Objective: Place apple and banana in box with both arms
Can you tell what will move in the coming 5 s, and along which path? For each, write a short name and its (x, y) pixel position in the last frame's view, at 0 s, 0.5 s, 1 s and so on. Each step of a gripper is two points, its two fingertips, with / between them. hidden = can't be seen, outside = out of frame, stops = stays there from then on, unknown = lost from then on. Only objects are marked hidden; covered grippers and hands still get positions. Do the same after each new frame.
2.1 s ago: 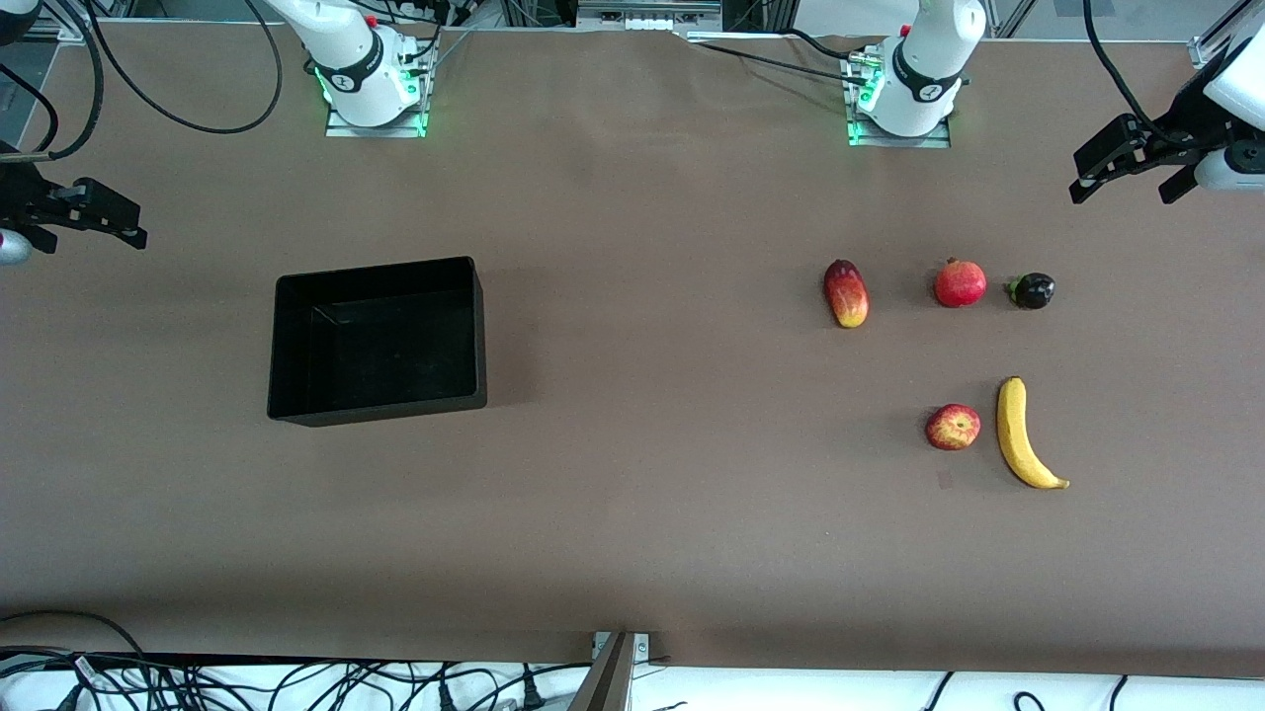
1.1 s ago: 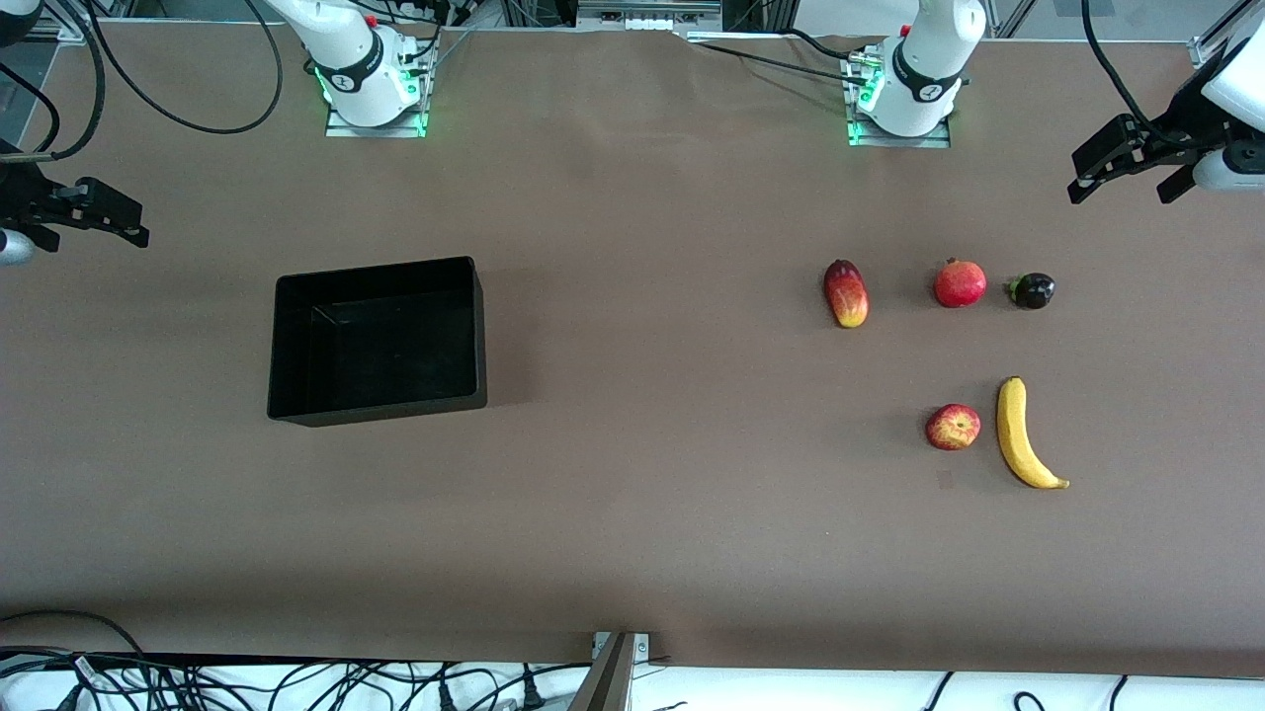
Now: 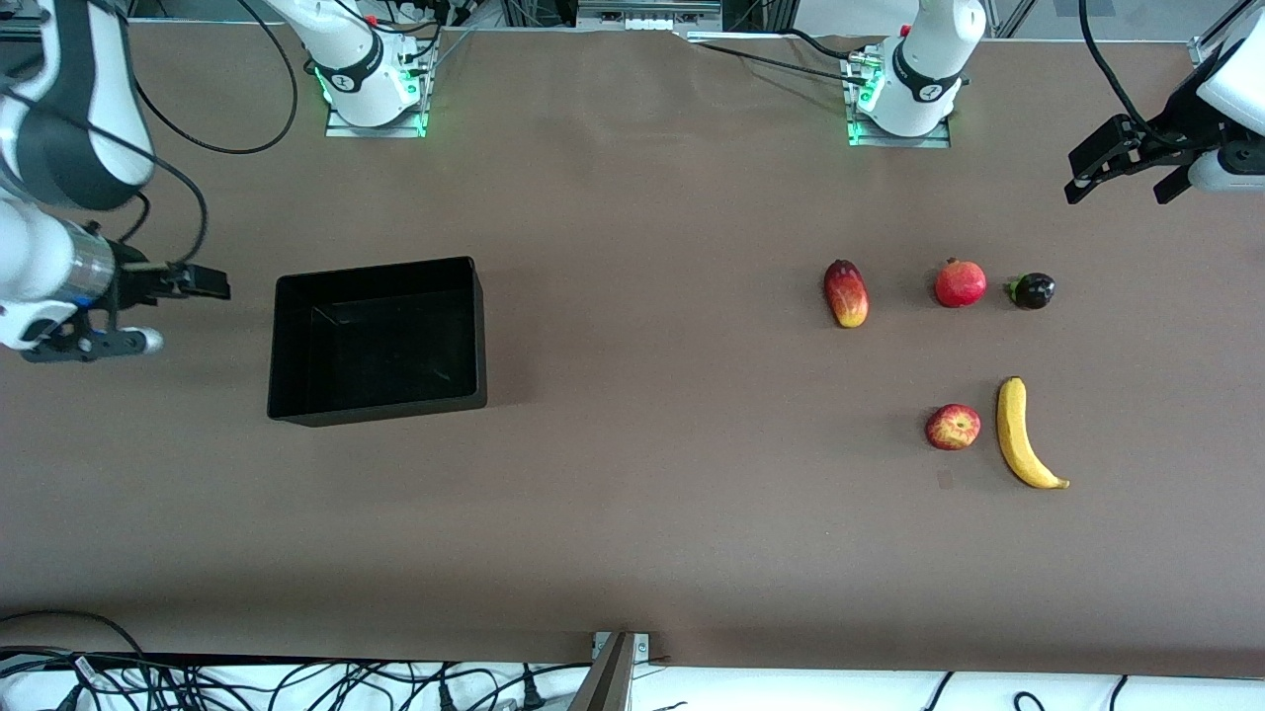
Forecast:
black box: (377, 342) (377, 342) (377, 342) (379, 347) (383, 358) (497, 361) (669, 376) (734, 374) (744, 369) stops
robot's left gripper: (1070, 197)/(1153, 197) (1069, 198)/(1152, 198) (1067, 199)/(1150, 199) (1067, 199)/(1150, 199) (1066, 199)/(1149, 199) (1056, 239)/(1136, 239) (1007, 383)/(1073, 381) (961, 444)/(1017, 442) (934, 454)/(985, 451) (924, 442)/(972, 437) (928, 441)/(964, 436)
robot's right gripper: (154, 296)/(221, 291) (228, 342)/(285, 338) (264, 339)/(309, 335) (295, 337)/(298, 336) (290, 350)/(292, 349) (385, 348)/(387, 348) (577, 352)/(579, 352) (635, 357)/(638, 357) (644, 347)/(647, 347) (607, 352)/(649, 353) (447, 343)/(514, 345)

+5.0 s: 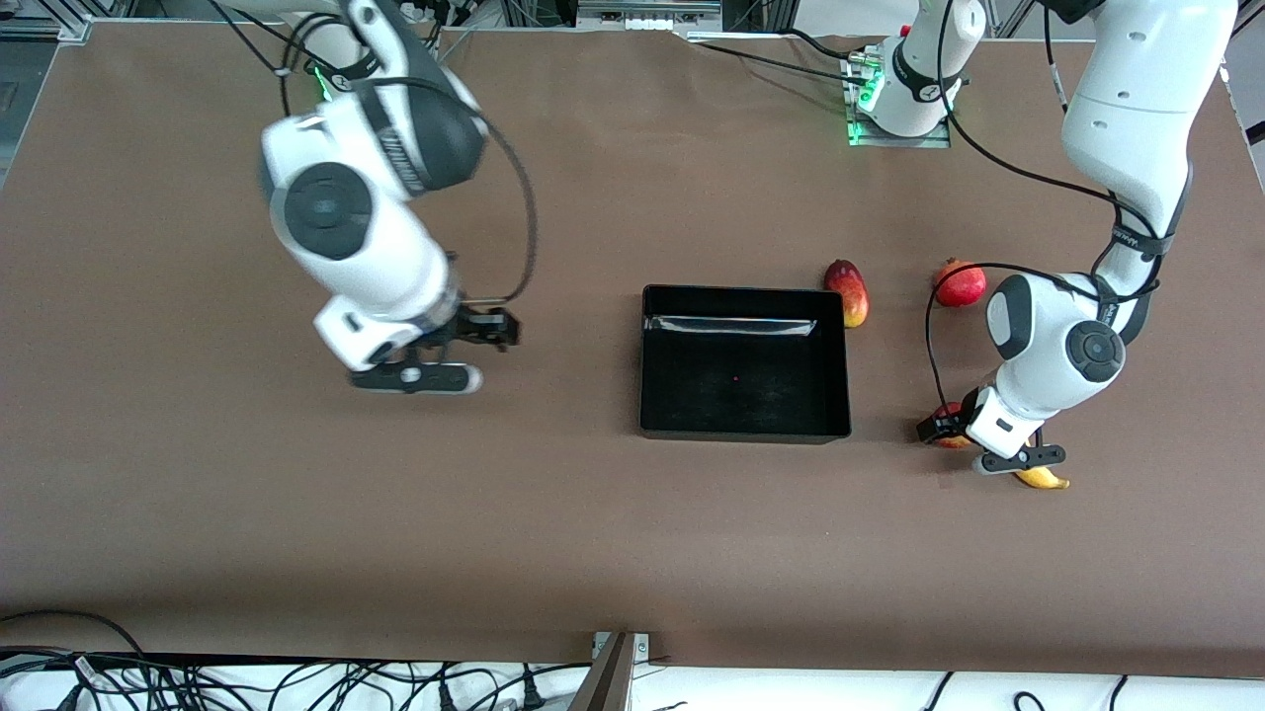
red-yellow apple: (953, 427) hidden hidden hidden hidden hidden (708, 318) stops
robot's left gripper: (927, 439)/(963, 434) (850, 369)/(893, 361) (747, 341)/(788, 335) (696, 341)/(733, 336) (688, 334)/(724, 330) (684, 335)/(732, 330) (734, 354)/(791, 341) (852, 392)/(911, 383) (979, 418)/(1039, 415) (975, 435)/(1029, 435) (986, 439)/(1024, 440)
robot's right gripper: (429, 343)/(497, 346) (262, 301)/(337, 306) (99, 278)/(180, 276) (100, 258)/(180, 256) (66, 237)/(146, 239) stops

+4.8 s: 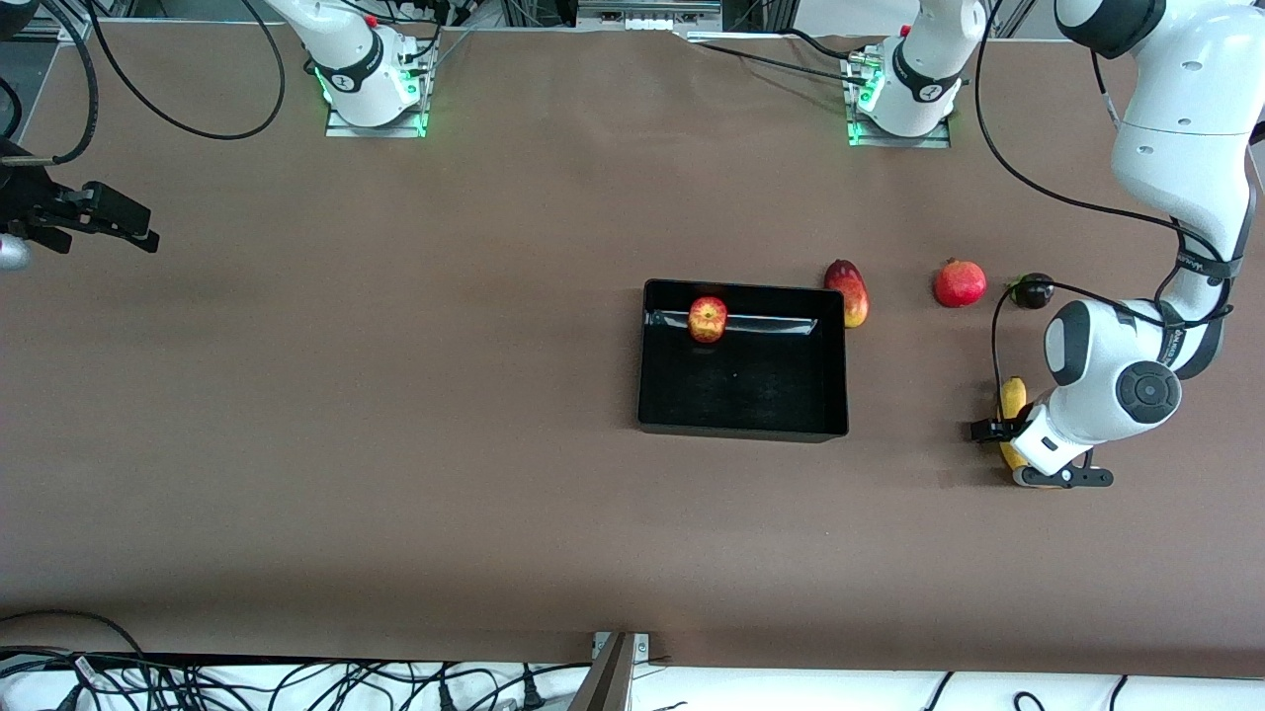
yellow banana: (1024, 436) (1028, 425) (934, 381) (823, 357) (795, 362) (771, 366) (773, 370) stops
robot's left gripper: (981, 437)/(1032, 438) (999, 426)/(1019, 427) (915, 388)/(937, 386) (768, 358)/(787, 353) (755, 364)/(774, 359) (751, 373)/(769, 369) (753, 379)/(771, 374) (745, 385)/(790, 373) (767, 370)/(822, 354) (861, 355)/(925, 337) (1005, 315)/(1078, 301)

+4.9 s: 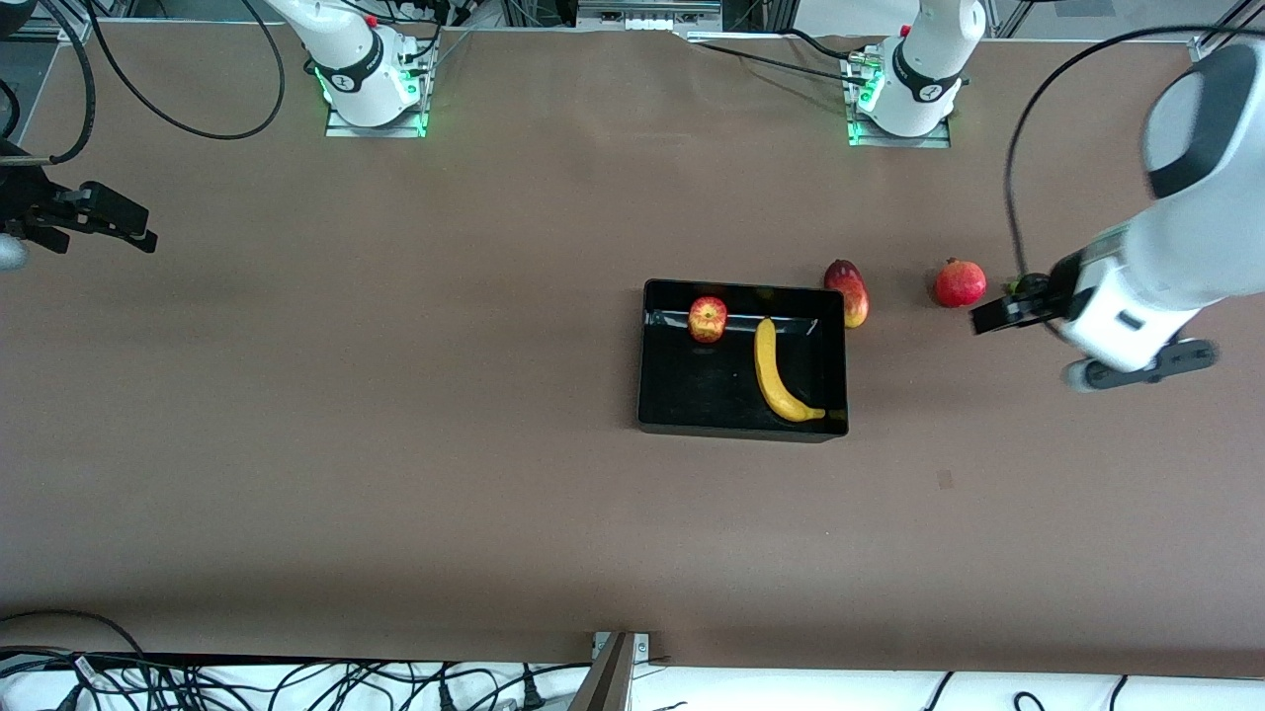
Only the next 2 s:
robot's left gripper: (971, 327)/(1042, 312) (1078, 262)/(1161, 254) (1109, 246)/(1196, 242) (1113, 243)/(1202, 241) (1092, 239)/(1182, 240)

